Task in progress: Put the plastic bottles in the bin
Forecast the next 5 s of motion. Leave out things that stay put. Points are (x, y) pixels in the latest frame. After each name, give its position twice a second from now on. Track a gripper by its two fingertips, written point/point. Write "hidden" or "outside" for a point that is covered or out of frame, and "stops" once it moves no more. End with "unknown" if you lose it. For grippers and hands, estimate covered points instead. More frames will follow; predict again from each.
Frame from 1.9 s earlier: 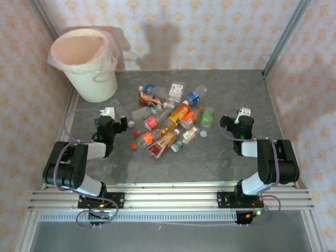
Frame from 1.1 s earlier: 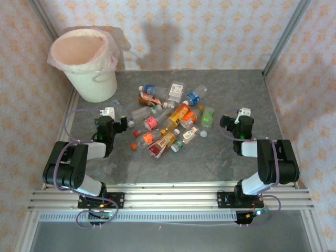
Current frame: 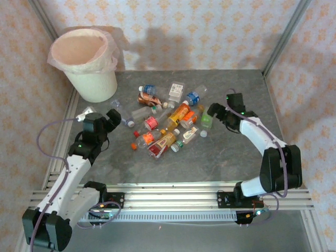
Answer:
green label bottle: (207, 120) (207, 120) (209, 117) (210, 114) (187, 105) (174, 102) (173, 103) (112, 58) (90, 23) (91, 44) (94, 50)
robot's left gripper: (100, 125)/(114, 113) (110, 132)/(124, 120) (114, 131)/(127, 120) (129, 119)/(142, 109) (162, 98)/(177, 90) (161, 99)/(175, 93) (166, 96)/(174, 92) (102, 52)/(111, 46) (76, 17)/(84, 10) (82, 44)/(88, 38) (84, 55)/(92, 45)
robot's right gripper: (212, 111)/(227, 120) (201, 122)/(218, 126) (203, 120)/(214, 123) (206, 111)/(215, 113) (179, 103)/(187, 101) (169, 105)/(176, 102) (166, 106)/(176, 101) (177, 93)/(196, 86) (181, 92)/(201, 87) (183, 94)/(203, 90) (181, 97)/(201, 93)

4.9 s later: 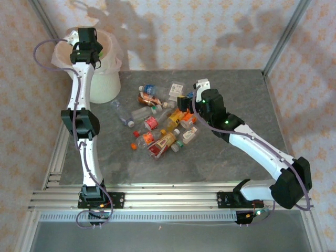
clear bottle with orange label: (191, 118) (191, 118) (191, 118) (191, 118) (191, 118) (193, 112) (195, 98) (190, 95) (186, 93) (184, 91) (161, 76)
robot's left gripper: (85, 54)/(92, 45) (82, 56)/(92, 40) (91, 35)/(109, 21) (113, 74)/(130, 65) (115, 86)/(132, 77) (127, 92)/(144, 85) (157, 95)/(174, 95) (179, 107)/(193, 111) (184, 106)/(193, 109) (185, 102)/(194, 105) (161, 91)/(171, 92)
robot's right gripper: (181, 97)/(201, 92) (191, 97)/(211, 99) (198, 105)/(215, 113) (198, 104)/(206, 113) (196, 107)/(202, 114) (200, 106)/(204, 110) (203, 82)/(207, 86) (191, 79)/(195, 82) (191, 79)/(195, 82) (194, 76)/(207, 86) (207, 71)/(220, 81)

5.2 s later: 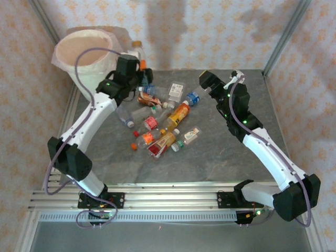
clear bottle with orange label: (140, 62) (100, 24) (71, 40) (64, 46) hidden hidden hidden hidden hidden hidden hidden
clear bottle with green neck band: (188, 138) (188, 138) (188, 138) (188, 138) (188, 138) (188, 138) (188, 138) (188, 137) (189, 136) (188, 114) (177, 101)
robot's left gripper: (138, 74)/(149, 73) (96, 39)/(109, 36) (73, 53)/(83, 47) (66, 61)/(78, 51) (74, 56)/(89, 44) (98, 49)/(113, 37) (124, 79)/(138, 74) (119, 88)/(135, 82) (126, 92)/(141, 87) (154, 101)/(169, 101) (172, 107)/(184, 110)
robot's right gripper: (205, 73)/(219, 82) (204, 74)/(218, 83) (204, 76)/(219, 86) (205, 77)/(219, 86) (203, 83)/(218, 93) (203, 105)/(215, 120) (195, 119)/(205, 133) (191, 128)/(201, 139) (193, 125)/(200, 132) (192, 100)/(199, 106) (183, 85)/(189, 91)

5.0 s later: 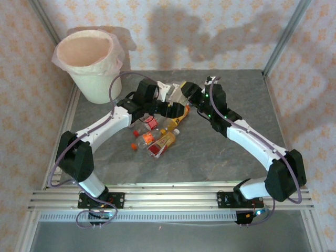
clear bottle with green neck band: (177, 101) (173, 102) (172, 101) (166, 98) (139, 72) (106, 39) (91, 41) (79, 47) hidden hidden hidden
robot's left gripper: (172, 107)/(184, 110) (176, 102)/(185, 105) (176, 102)/(184, 104) (170, 99)/(178, 100) (139, 77)/(150, 76) (101, 38)/(113, 34) (86, 43)/(96, 38) (75, 54)/(84, 48) (70, 61)/(81, 51) (77, 48)/(93, 36) (109, 43)/(129, 34)
robot's right gripper: (183, 86)/(189, 91) (180, 88)/(185, 93) (178, 86)/(185, 94) (184, 78)/(193, 90) (183, 85)/(194, 95) (184, 85)/(195, 94) (188, 86)/(200, 94) (189, 88)/(202, 96) (190, 88)/(204, 97) (195, 95)/(210, 106) (187, 103)/(200, 115)

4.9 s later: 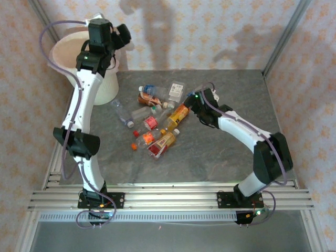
yellow-orange juice bottle: (176, 117) (176, 117) (176, 117) (177, 117) (183, 111) (185, 107) (184, 105) (184, 105) (183, 102) (172, 95) (143, 72)
robot's left gripper: (102, 41)/(121, 30) (122, 59)/(140, 52) (119, 73)/(138, 66) (128, 80)/(146, 76) (140, 86)/(157, 84) (167, 103)/(182, 108) (181, 109)/(192, 115) (182, 109)/(190, 114) (181, 105)/(189, 110) (169, 103)/(177, 106) (139, 79)/(150, 80)
robot's right gripper: (189, 102)/(203, 114) (184, 108)/(195, 120) (179, 107)/(188, 117) (180, 106)/(186, 112) (189, 95)/(195, 101) (195, 93)/(200, 99) (192, 89)/(197, 95) (191, 88)/(198, 96) (192, 86)/(202, 98) (203, 79)/(214, 92) (198, 83)/(211, 94)

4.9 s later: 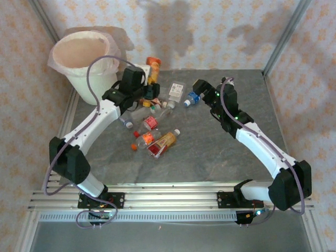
yellow-orange juice bottle: (151, 80) (109, 40) (77, 20) (76, 33) (75, 40) hidden hidden hidden hidden hidden hidden
robot's left gripper: (146, 86)/(157, 87) (105, 50)/(119, 49) (73, 29)/(87, 25) (75, 45)/(86, 41) (67, 56)/(80, 48) (67, 57)/(82, 45) (80, 41)/(98, 28) (115, 63)/(133, 55) (116, 79)/(134, 74) (119, 83)/(137, 78) (128, 88)/(145, 84)
robot's right gripper: (198, 83)/(211, 94) (196, 84)/(209, 94) (196, 86)/(209, 96) (196, 88)/(209, 98) (195, 88)/(208, 98) (195, 89)/(209, 99) (198, 92)/(213, 102) (201, 89)/(215, 100) (200, 85)/(211, 96) (198, 88)/(206, 97) (201, 93)/(208, 100)

